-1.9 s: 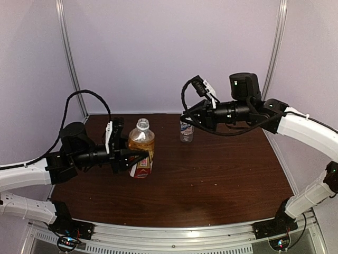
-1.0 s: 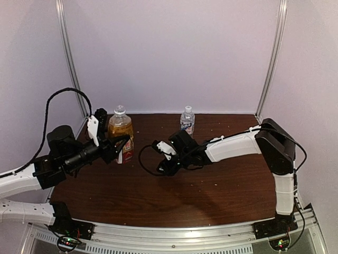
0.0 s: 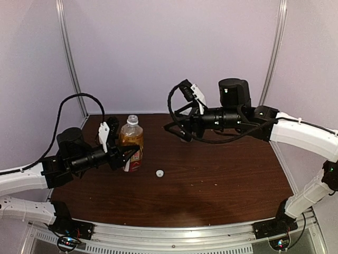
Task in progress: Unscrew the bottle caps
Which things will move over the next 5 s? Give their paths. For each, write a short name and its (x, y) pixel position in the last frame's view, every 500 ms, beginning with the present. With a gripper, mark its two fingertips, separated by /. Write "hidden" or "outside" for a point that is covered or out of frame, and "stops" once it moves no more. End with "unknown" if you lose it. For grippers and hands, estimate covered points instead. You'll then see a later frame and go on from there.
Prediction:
amber tea bottle: (132, 144) (143, 154) (145, 156) (149, 153) (153, 149) (158, 145) stops
robot's left gripper: (132, 139)/(139, 147) (147, 149)/(151, 160) (149, 150)/(152, 162) (125, 130)/(139, 146) (105, 130)/(124, 140) (106, 132)/(125, 141) (110, 142)/(128, 151) stops
robot's right gripper: (165, 129)/(175, 115) (146, 137)/(153, 123) (145, 138)/(147, 133) (159, 126)/(163, 122) (159, 136)/(164, 133) (156, 132)/(161, 129) (155, 135)/(160, 132) (152, 139)/(162, 131) (155, 121)/(173, 111) (182, 101)/(201, 96) (180, 109)/(195, 105)

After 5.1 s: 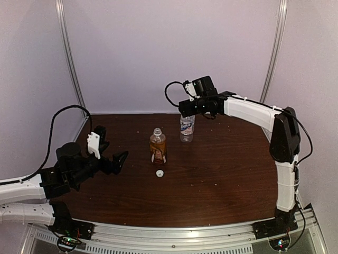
clear water bottle: (187, 125) (188, 126) (187, 126) (181, 127) (165, 142) (158, 145) (157, 146) (157, 149) (157, 149) (156, 150) (155, 153)
white bottle cap: hidden hidden hidden (188, 103) (171, 114) (164, 117) (163, 118) (162, 122) (162, 121) (161, 122) (160, 125)
robot's left gripper: (109, 143)/(127, 152) (109, 143)/(127, 152) (111, 142)/(129, 152) (137, 135)/(150, 151) (155, 132)/(164, 151) (159, 137)/(164, 150) (158, 140)/(162, 151) (159, 141)/(162, 153) (159, 142)/(162, 153) (157, 140)/(161, 152) (159, 146)/(160, 157)
robot's right gripper: (181, 109)/(194, 105) (185, 111)/(191, 109) (190, 110)/(196, 108) (182, 107)/(187, 104) (166, 118)/(170, 114) (160, 120)/(163, 117) (157, 121)/(166, 114) (154, 112)/(162, 106) (151, 116)/(158, 111) (152, 119)/(155, 116) (151, 126)/(153, 122)

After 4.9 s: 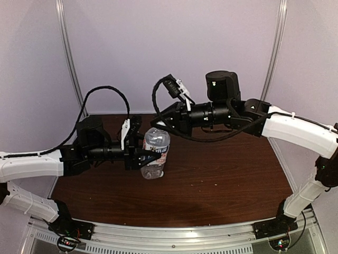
clear water bottle: (155, 151) (154, 163) (154, 155) (154, 147) (153, 147) (154, 148) (154, 157) (153, 158) (154, 150) stops
white bottle cap: (161, 124) (157, 132) (157, 127) (158, 119) (158, 120) (158, 121) (157, 129) (157, 131) (158, 123) (157, 119) (156, 120)
robot's left gripper: (158, 145)/(161, 156) (160, 157)/(156, 170) (158, 147)/(158, 160) (155, 140)/(159, 151) (154, 140)/(158, 150) (154, 141)/(159, 152) (158, 154)/(156, 167) (158, 153)/(157, 166) (156, 142)/(159, 152) (154, 138)/(158, 148) (153, 138)/(157, 148)
robot's right gripper: (151, 124)/(154, 120) (151, 139)/(149, 131) (159, 117)/(165, 105) (148, 120)/(159, 114) (149, 118)/(157, 114) (152, 120)/(157, 116) (153, 135)/(152, 128) (158, 134)/(159, 117) (150, 114)/(164, 105) (151, 115)/(159, 112) (150, 116)/(155, 113)

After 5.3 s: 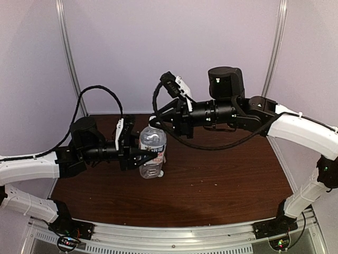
robot's left gripper: (155, 143)/(157, 155) (157, 151)/(156, 163) (159, 145)/(160, 156) (158, 142)/(161, 152) (157, 140)/(161, 150) (157, 141)/(161, 151) (158, 150)/(157, 162) (157, 147)/(158, 158) (155, 139)/(159, 149) (154, 136)/(159, 145) (154, 136)/(159, 144)
robot's right gripper: (151, 123)/(153, 117) (158, 131)/(156, 117) (156, 110)/(166, 99) (150, 114)/(162, 108) (151, 117)/(160, 112) (154, 120)/(158, 117) (150, 132)/(150, 125) (153, 134)/(154, 117) (154, 105)/(168, 96) (149, 114)/(160, 109) (152, 112)/(158, 110)

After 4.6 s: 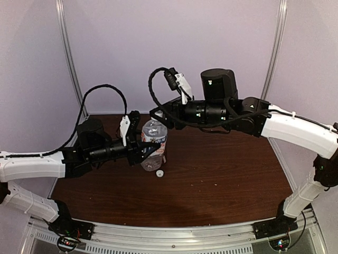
clear water bottle: (154, 143) (154, 146) (153, 153) (154, 156) (157, 148) (156, 143) (155, 142) (154, 141) (156, 151) stops
white bottle cap: (157, 115) (157, 117) (156, 125) (158, 127) (161, 119) (160, 115) (159, 113) (158, 113) (159, 122) stops
robot's left gripper: (154, 136)/(159, 145) (154, 136)/(159, 144) (157, 148)/(157, 159) (158, 151)/(158, 162) (159, 141)/(162, 151) (157, 136)/(161, 145) (156, 135)/(161, 144) (155, 134)/(160, 143) (159, 146)/(160, 156) (159, 147)/(160, 157) (159, 143)/(161, 152)
robot's right gripper: (150, 113)/(159, 109) (152, 112)/(158, 110) (157, 126)/(156, 120) (166, 126)/(163, 116) (160, 113)/(168, 103) (153, 111)/(166, 105) (154, 110)/(161, 108) (154, 110)/(159, 107) (158, 122)/(158, 116) (158, 123)/(158, 116) (161, 118)/(165, 107)

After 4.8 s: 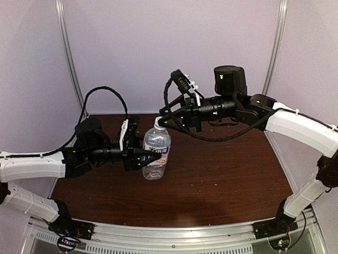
clear water bottle: (156, 150) (156, 146) (155, 142) (155, 141) (154, 141) (154, 149) (155, 154) (157, 160) (155, 163) (139, 142) (133, 135)
white bottle cap: (160, 122) (160, 118) (159, 113) (158, 113) (158, 112) (158, 120) (160, 125) (163, 124) (169, 120) (185, 127) (185, 154)
robot's left gripper: (159, 145)/(161, 156) (158, 139)/(161, 148) (156, 136)/(161, 144) (156, 135)/(160, 143) (155, 134)/(160, 142) (157, 142)/(159, 152) (160, 151)/(159, 162) (163, 156)/(160, 166) (163, 160)/(159, 170) (142, 134)/(145, 144) (132, 128)/(138, 136)
robot's right gripper: (159, 122)/(161, 112) (162, 106)/(171, 99) (149, 110)/(164, 105) (152, 112)/(161, 108) (153, 111)/(158, 109) (155, 120)/(157, 115) (159, 129)/(157, 123) (162, 132)/(160, 125) (167, 119)/(166, 113) (183, 118)/(187, 114) (181, 160)/(185, 157)

